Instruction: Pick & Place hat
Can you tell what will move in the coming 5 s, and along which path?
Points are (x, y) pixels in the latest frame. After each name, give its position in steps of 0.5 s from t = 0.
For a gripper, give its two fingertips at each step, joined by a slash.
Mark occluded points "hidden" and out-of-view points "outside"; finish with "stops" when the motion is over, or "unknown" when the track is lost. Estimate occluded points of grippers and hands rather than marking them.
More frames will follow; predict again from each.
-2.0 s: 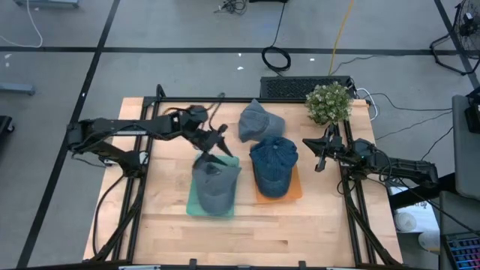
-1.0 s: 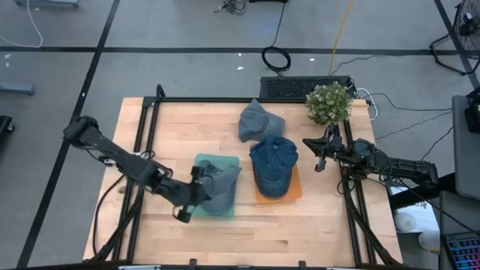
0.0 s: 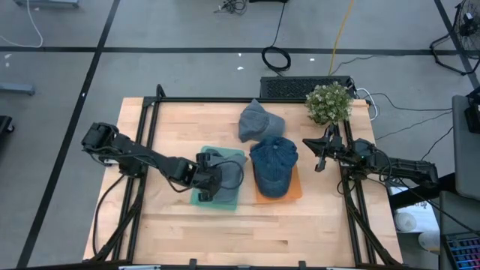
gray cap with dark strap: (221, 177) (222, 176) (225, 173) (231, 170) (225, 171) (218, 170) (217, 170) (214, 167) stops
teal mat: (218, 178) (219, 177) (221, 175) (227, 173) (218, 175) (211, 174) (211, 174) (208, 171) stops
robot's left gripper: (216, 177)/(216, 177) (212, 179)/(212, 179) (208, 169)/(208, 170) (216, 167)/(216, 167) (206, 167)/(206, 168) (202, 168)/(202, 168) (235, 179)/(235, 179) (247, 169)/(247, 170) (239, 149)/(239, 149) (244, 138)/(244, 138) (230, 143)/(230, 143)

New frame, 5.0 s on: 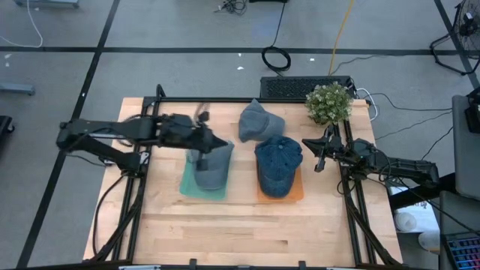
blue-gray cap: (260, 122) (260, 122) (260, 122) (260, 122) (260, 122) (261, 123) (261, 121) (256, 122) (247, 131) stops
robot's left gripper: (230, 143)/(230, 143) (209, 133)/(209, 135) (210, 133)/(210, 136) (210, 133)/(210, 136) (210, 133)/(210, 135) (210, 133)/(210, 135) (210, 133)/(210, 135) (210, 133)/(210, 135) (210, 133)/(210, 135) (224, 140)/(224, 142) (221, 130)/(221, 132)
robot's right gripper: (302, 141)/(302, 141) (309, 134)/(309, 134) (321, 122)/(321, 122) (276, 106)/(279, 101) (259, 125)/(264, 114) (260, 125)/(263, 117) (260, 116)/(260, 116) (260, 109)/(260, 109) (253, 123)/(253, 123) (250, 127)/(250, 127) (251, 127)/(251, 127)

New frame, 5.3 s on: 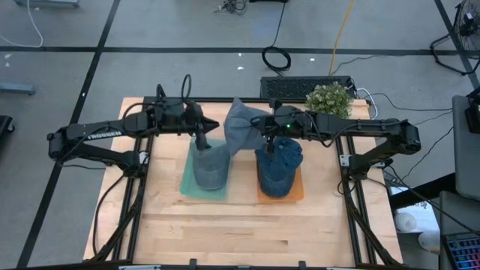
blue-gray cap: (245, 127) (245, 127) (243, 124) (243, 123) (229, 133) (212, 145) (209, 155) (209, 164) (209, 171) stops
robot's left gripper: (219, 123)/(220, 124) (218, 119)/(219, 122) (221, 117)/(224, 124) (230, 120)/(233, 127) (229, 125)/(229, 125) (208, 131)/(208, 132) (197, 168)/(197, 168) (202, 167)/(202, 168) (205, 161)/(205, 162) (203, 164)/(203, 164) (206, 159)/(205, 160)

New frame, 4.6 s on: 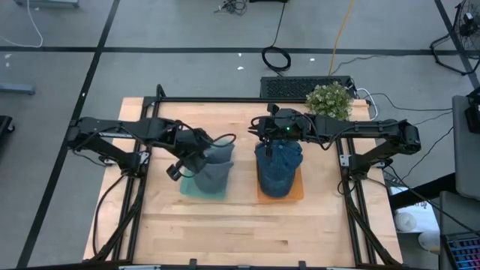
robot's left gripper: (204, 165)/(203, 165) (208, 151)/(207, 153) (208, 142)/(205, 154) (208, 142)/(206, 155) (207, 170)/(207, 171) (210, 167)/(210, 168) (218, 163)/(218, 166) (204, 155)/(203, 157) (174, 137)/(174, 140) (179, 142)/(179, 145) (181, 145)/(181, 147)
robot's right gripper: (249, 130)/(249, 128) (249, 130)/(249, 128) (249, 130)/(249, 129) (249, 130)/(249, 129) (249, 130)/(249, 128) (248, 129)/(248, 128) (248, 129)/(248, 128) (270, 133)/(271, 132) (300, 135)/(300, 133) (301, 139)/(302, 137) (305, 145)/(305, 144)

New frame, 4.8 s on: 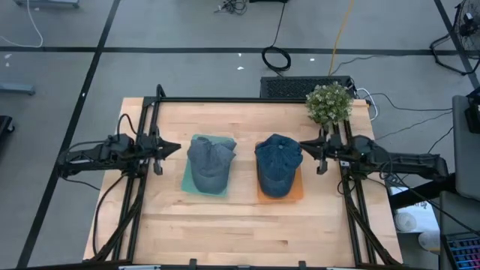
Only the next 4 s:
robot's right gripper: (300, 143)/(300, 142) (307, 150)/(307, 149) (303, 146)/(304, 145) stops

